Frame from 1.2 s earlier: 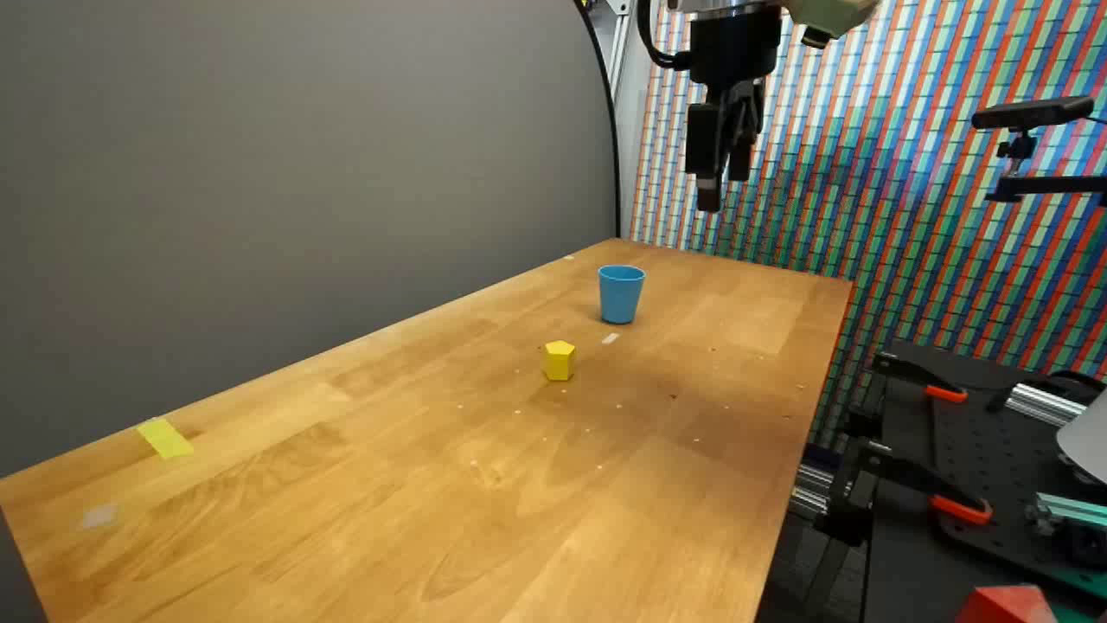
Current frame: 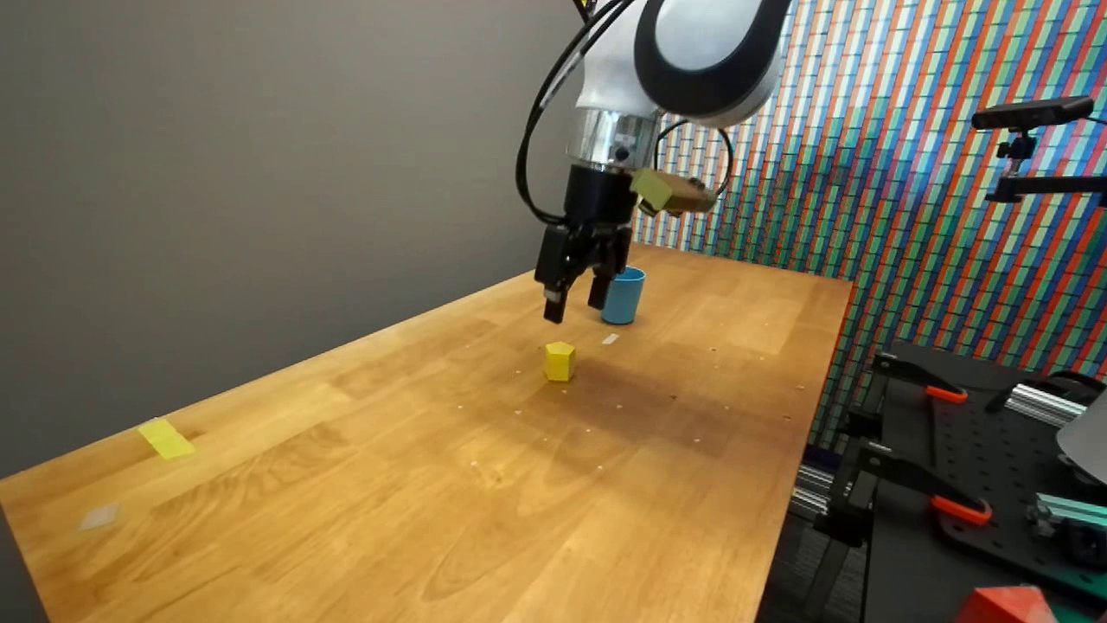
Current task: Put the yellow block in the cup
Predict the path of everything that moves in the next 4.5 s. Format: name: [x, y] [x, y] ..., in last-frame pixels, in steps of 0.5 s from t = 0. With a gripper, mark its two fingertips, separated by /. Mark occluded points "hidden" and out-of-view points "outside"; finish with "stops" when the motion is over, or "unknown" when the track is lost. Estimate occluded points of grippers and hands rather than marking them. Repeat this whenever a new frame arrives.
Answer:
yellow block: [559, 360] [559, 360] [559, 360] [560, 357] [570, 338] [594, 290] [614, 249] hidden hidden hidden
gripper: [595, 306]/[556, 319] [567, 334]/[529, 354] [575, 338]/[532, 360] [583, 356]/[548, 374] [581, 339]/[558, 348] [598, 265]/[573, 269] [631, 255]/[606, 258] [646, 257]/[605, 262] [618, 216]/[566, 224] [636, 160]/[592, 163]

